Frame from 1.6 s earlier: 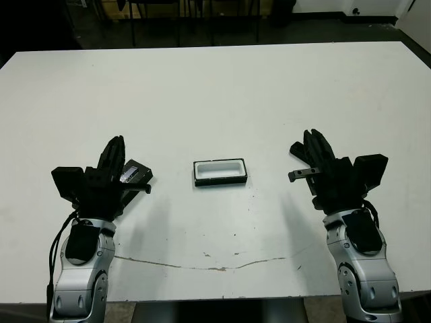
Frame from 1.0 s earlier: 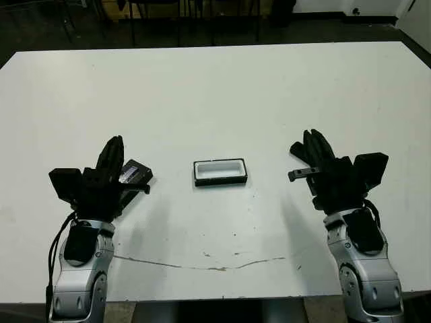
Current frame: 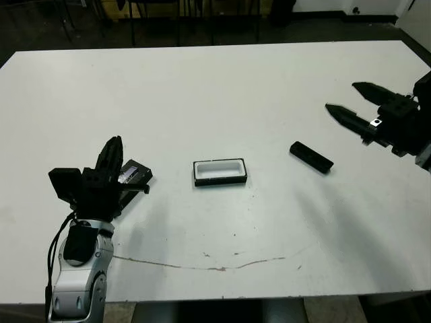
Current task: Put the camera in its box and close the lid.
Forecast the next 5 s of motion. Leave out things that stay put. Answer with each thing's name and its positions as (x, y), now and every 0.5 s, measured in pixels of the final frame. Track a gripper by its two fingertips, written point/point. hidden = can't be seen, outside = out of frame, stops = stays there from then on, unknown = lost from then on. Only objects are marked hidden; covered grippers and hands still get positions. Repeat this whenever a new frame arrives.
right gripper: (325, 104)/(352, 84) (310, 122)/(339, 98) (294, 139)/(326, 112) (297, 147)/(328, 122) (298, 146)/(333, 121) (296, 158)/(329, 134) (296, 167)/(329, 145) (299, 169)/(333, 148) (301, 171)/(334, 151) (300, 174)/(334, 154) (304, 171)/(330, 157)

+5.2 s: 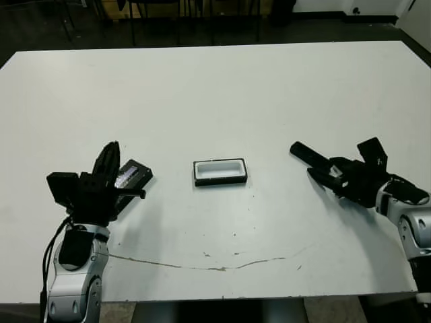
small black camera: (312, 157) (313, 157) (313, 129) (286, 92) (244, 123) (241, 147) (240, 155) (238, 161) (238, 164) (231, 165) (224, 166)
right gripper: (307, 169)/(329, 159) (312, 169)/(329, 160) (315, 145)/(329, 135) (293, 110)/(305, 96) (257, 134)/(260, 115) (255, 153)/(255, 137) (255, 161)/(253, 145) (253, 166)/(251, 149) (253, 168)/(249, 152) (245, 169)/(242, 154) (238, 170)/(235, 155)

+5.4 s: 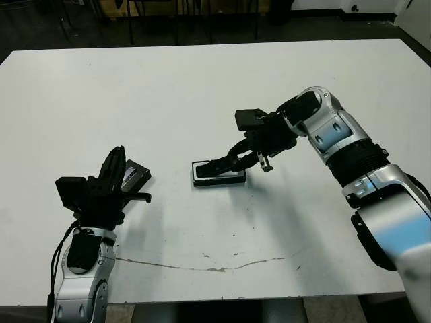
left gripper: (117, 147)/(123, 146) (116, 147)/(122, 146) (116, 148)/(122, 147) (109, 148)/(115, 147) (88, 140)/(98, 142) (99, 146)/(117, 158) (111, 159)/(137, 179) (111, 167)/(141, 190) (115, 172)/(146, 192) (117, 175)/(145, 194) (118, 177)/(144, 197)
right gripper: (232, 171)/(228, 155) (240, 172)/(230, 153) (247, 161)/(242, 124) (265, 140)/(284, 102) (292, 131)/(313, 113) (305, 128)/(315, 122) (306, 126)/(312, 122) (305, 128)/(311, 123) (305, 130)/(311, 126) (306, 132)/(312, 128) (307, 133)/(313, 129)

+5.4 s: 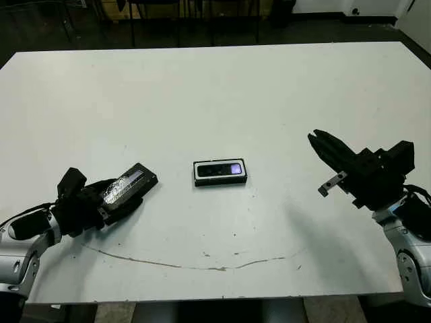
black box lid: (126, 189) (125, 189) (147, 143) (179, 144) (199, 146) (200, 152) (204, 158) (210, 163) (215, 164) stops
left gripper: (119, 179)/(143, 199) (116, 181)/(140, 199) (140, 131)/(160, 156) (174, 133)/(189, 158) (195, 135)/(206, 159) (196, 140)/(206, 165) (199, 147)/(208, 172) (205, 152)/(213, 177) (211, 153)/(217, 179) (212, 152)/(220, 178) (213, 152)/(222, 178)
right gripper: (308, 135)/(314, 131) (310, 137)/(315, 133) (306, 137)/(312, 133) (304, 139)/(310, 135) (302, 142)/(307, 138) (300, 143)/(305, 139) (300, 144)/(305, 140) (300, 145)/(305, 141) (301, 145)/(305, 141) stops

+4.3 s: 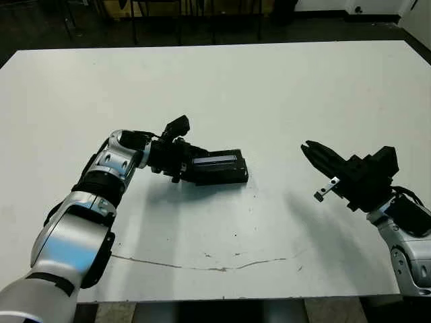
black box lid: (216, 165) (218, 163) (218, 163) (218, 164) (216, 164) (213, 165) (206, 167) (204, 167) (213, 167) (221, 167) (227, 168)
left gripper: (211, 153)/(218, 179) (213, 152)/(221, 178) (213, 153)/(223, 178) (213, 153)/(222, 179) (211, 154)/(220, 180) (208, 155)/(218, 180) (202, 157)/(212, 183) (200, 158)/(210, 184) (208, 157)/(219, 185) (216, 157)/(225, 185) (222, 157)/(230, 186)

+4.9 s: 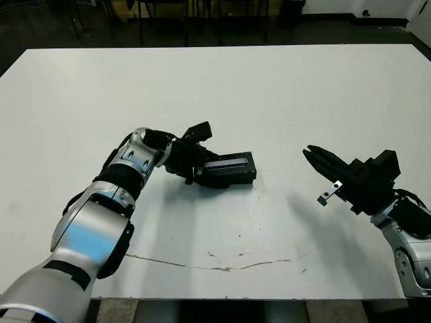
left gripper: (222, 157)/(230, 186) (222, 156)/(230, 188) (222, 156)/(230, 191) (223, 157)/(229, 196) (208, 159)/(213, 199) (164, 161)/(171, 199) (152, 131)/(177, 154) (195, 138)/(208, 147) (220, 146)/(225, 147) (218, 155)/(223, 155) (217, 161)/(222, 163)

